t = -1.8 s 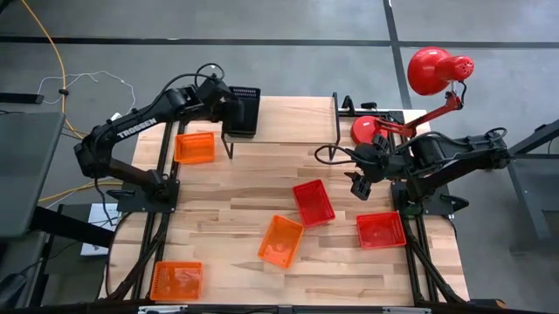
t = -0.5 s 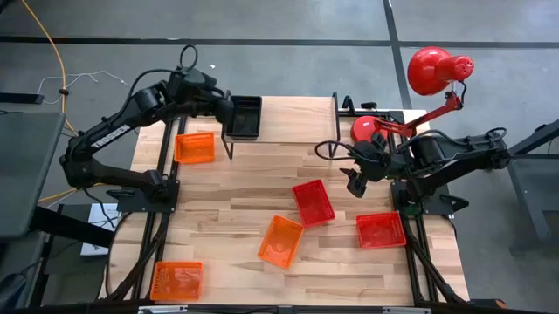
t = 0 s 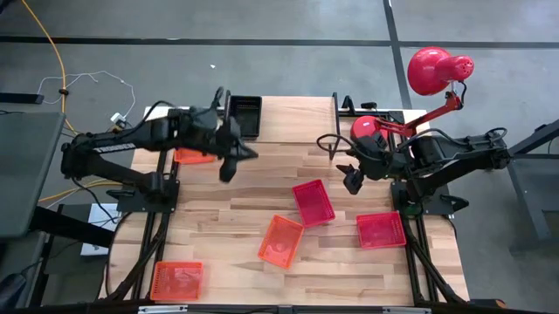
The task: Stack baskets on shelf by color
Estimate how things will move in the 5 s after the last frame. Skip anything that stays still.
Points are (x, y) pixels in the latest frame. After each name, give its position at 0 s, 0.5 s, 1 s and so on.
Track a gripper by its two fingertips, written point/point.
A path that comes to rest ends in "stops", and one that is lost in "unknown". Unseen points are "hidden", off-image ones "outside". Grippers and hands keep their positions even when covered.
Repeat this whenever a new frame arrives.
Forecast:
red plastic basket: (314, 203) (314, 203) (314, 203) (314, 203) (314, 203) (314, 203) (312, 211) (297, 178) (312, 138) (321, 123) (320, 117)
orange plastic basket: (280, 241) (280, 241) (280, 241) (280, 241) (280, 241) (280, 241) (267, 246) stops
robot's left gripper: (257, 155)/(257, 155) (250, 178)/(250, 178) (236, 166)/(236, 166) (236, 172)/(236, 172) (238, 172)/(238, 172) (226, 177)/(226, 177) (217, 169)/(217, 169) (220, 162)/(220, 162) (219, 160)/(219, 160) stops
robot's right gripper: (336, 166)/(344, 155) (331, 185)/(340, 177) (334, 218)/(335, 204) (314, 205)/(313, 190) (300, 197)/(300, 183) (302, 196)/(301, 186) (301, 192)/(301, 192) (295, 167)/(295, 167) (306, 112)/(306, 112) (316, 107)/(316, 107) (315, 99)/(315, 97)

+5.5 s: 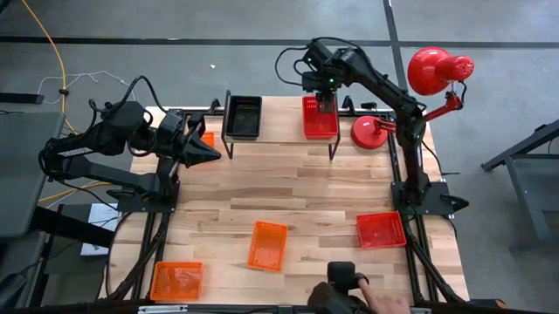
robot's left gripper: (221, 156)/(221, 156) (222, 152)/(222, 152) stops
robot's right gripper: (317, 98)/(318, 88) (313, 126)/(313, 120) (316, 182)/(315, 173) (359, 215)/(363, 209) (357, 233)/(364, 232) (355, 232)/(363, 231) (354, 233)/(362, 232) (354, 231)/(362, 231) (356, 229)/(364, 228) stops

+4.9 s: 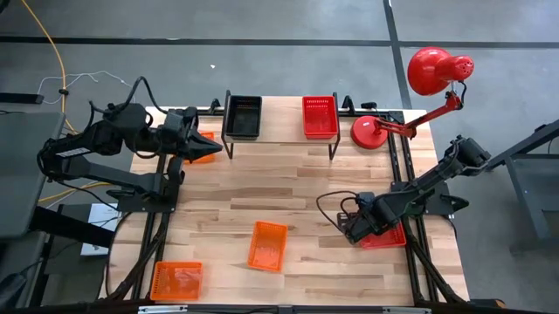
red plastic basket: (381, 230) (381, 230) (365, 223) (320, 186) (312, 158) (315, 135) (318, 111) (319, 109) (320, 113) (320, 117) (320, 119)
robot's left gripper: (224, 148)/(224, 148) (223, 152)/(223, 152) (221, 148)/(221, 148) (218, 148)/(218, 148) (219, 151)/(219, 151) (220, 144)/(220, 144) (220, 136)/(220, 136) stops
robot's right gripper: (353, 226)/(362, 226) (353, 231)/(361, 231) (349, 231)/(350, 230) (316, 218)/(316, 218) (321, 126)/(321, 126) (321, 118)/(321, 118) (321, 126)/(321, 126) (323, 126)/(323, 126) (320, 132)/(320, 132) (319, 134)/(319, 129) (322, 145)/(323, 134)

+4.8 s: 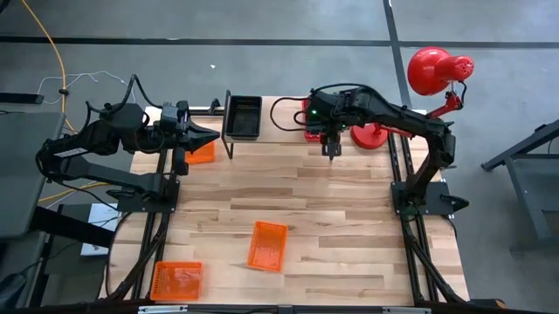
orange plastic basket: (267, 246) (267, 246) (267, 246) (267, 246) (267, 246) (267, 246) (268, 246) (269, 246) (272, 229) (276, 187) (280, 145)
robot's right gripper: (320, 137)/(320, 125) (313, 160)/(313, 160) (306, 143)/(306, 142) (304, 134)/(304, 134) (300, 198)/(300, 197) (304, 253)/(311, 248) (284, 242)/(293, 242) (280, 243)/(289, 243) (286, 240)/(286, 240) (284, 174)/(285, 174) (293, 127)/(293, 127)

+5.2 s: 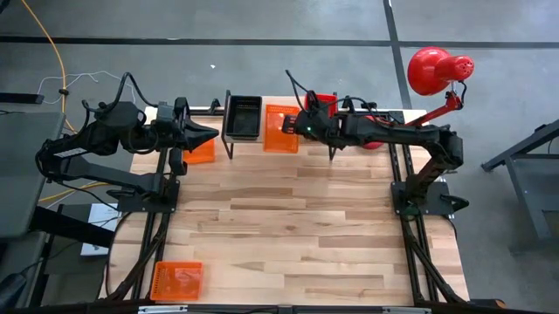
orange plastic basket: (281, 128) (283, 131) (281, 152) (280, 167) (280, 167) (280, 167) (280, 168) (279, 168) (280, 150) (280, 132) (280, 121)
robot's left gripper: (219, 132)/(219, 132) (218, 129)/(218, 129) (218, 130)/(218, 130) (218, 129)/(218, 129) (262, 169)/(262, 176) (281, 186)/(282, 199) (278, 181)/(279, 192) (282, 195)/(282, 196) (278, 167)/(278, 167) (282, 153)/(282, 153) (281, 142)/(281, 142)
robot's right gripper: (294, 123)/(294, 123) (295, 118)/(296, 119) (291, 105)/(298, 108) (291, 106)/(297, 105) (322, 143)/(329, 137) (349, 165)/(354, 159) (347, 167)/(351, 162) (346, 165)/(350, 161) (345, 161)/(350, 157) stops

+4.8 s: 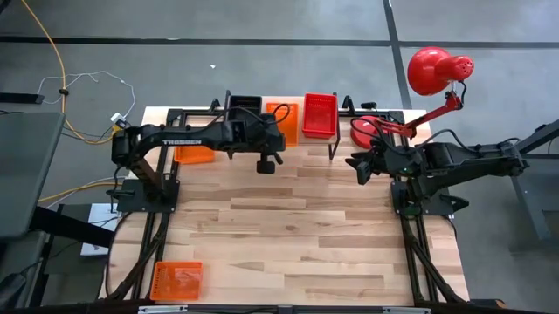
orange plastic basket: (194, 147) (194, 147) (194, 147) (194, 147) (194, 147) (194, 147) (194, 148) (195, 149) (201, 162) (201, 177) (201, 178)
robot's left gripper: (280, 144)/(280, 144) (281, 132)/(281, 135) (281, 130)/(281, 138) (277, 137)/(278, 149) (229, 142)/(234, 151) (202, 146)/(204, 148) (203, 143)/(203, 143) (206, 149)/(206, 149) (215, 169)/(215, 169) (217, 194)/(217, 194) (222, 179)/(222, 179)

